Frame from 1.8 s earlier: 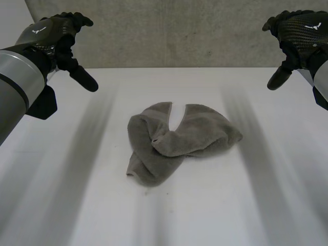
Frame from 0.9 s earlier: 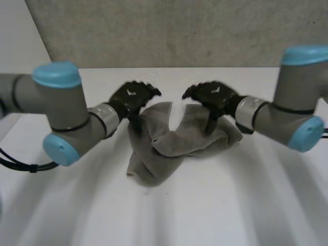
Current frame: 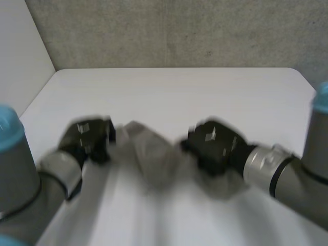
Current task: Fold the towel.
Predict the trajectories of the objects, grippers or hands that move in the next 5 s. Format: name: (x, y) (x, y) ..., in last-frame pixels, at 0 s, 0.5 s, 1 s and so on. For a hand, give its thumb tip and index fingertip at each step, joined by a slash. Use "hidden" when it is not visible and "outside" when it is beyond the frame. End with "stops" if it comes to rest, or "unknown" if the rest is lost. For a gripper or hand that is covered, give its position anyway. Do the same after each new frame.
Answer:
gray towel: (172, 161) (172, 175) (173, 189) (173, 195) (169, 195) (167, 196) (164, 195) (160, 174) (158, 145) (159, 147) (165, 148)
left robot hand: (103, 160)/(112, 142) (109, 164)/(125, 142) (115, 167)/(138, 142) (115, 171)/(140, 148) (105, 169)/(127, 147) (100, 173)/(122, 151) (89, 166)/(109, 144) (78, 142)/(94, 123) (75, 122)/(85, 111) (81, 143)/(86, 132) (75, 138)/(81, 128)
right robot hand: (206, 170)/(182, 146) (218, 178)/(192, 146) (230, 186)/(201, 146) (236, 190)/(205, 147) (236, 193)/(204, 151) (235, 195)/(204, 153) (230, 184)/(198, 145) (220, 153)/(193, 124) (212, 135)/(194, 118) (218, 170)/(196, 151) (223, 148)/(204, 120)

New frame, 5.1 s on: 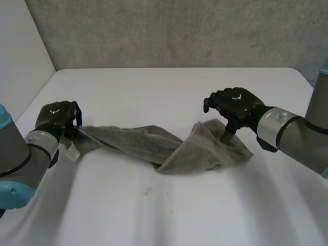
gray towel: (166, 148) (163, 145) (149, 141) (139, 155) (142, 152) (165, 165) (173, 172) (172, 169) (171, 167) (170, 160) (167, 147)
left robot hand: (73, 136)/(79, 126) (69, 130)/(75, 119) (56, 116)/(61, 104) (60, 134)/(66, 123) (64, 140)/(70, 130) (58, 145)/(65, 133) (86, 154)/(93, 144) (82, 157)/(92, 144) (77, 160)/(91, 144) (73, 154)/(88, 135) (68, 135)/(81, 115)
right robot hand: (224, 140)/(206, 110) (224, 113)/(210, 97) (250, 87)/(236, 81) (211, 136)/(190, 116) (185, 132)/(171, 117) (247, 147)/(229, 135) (227, 142)/(215, 132) (219, 146)/(200, 134) (210, 151)/(186, 136) (206, 145)/(181, 131) (209, 126)/(191, 114)

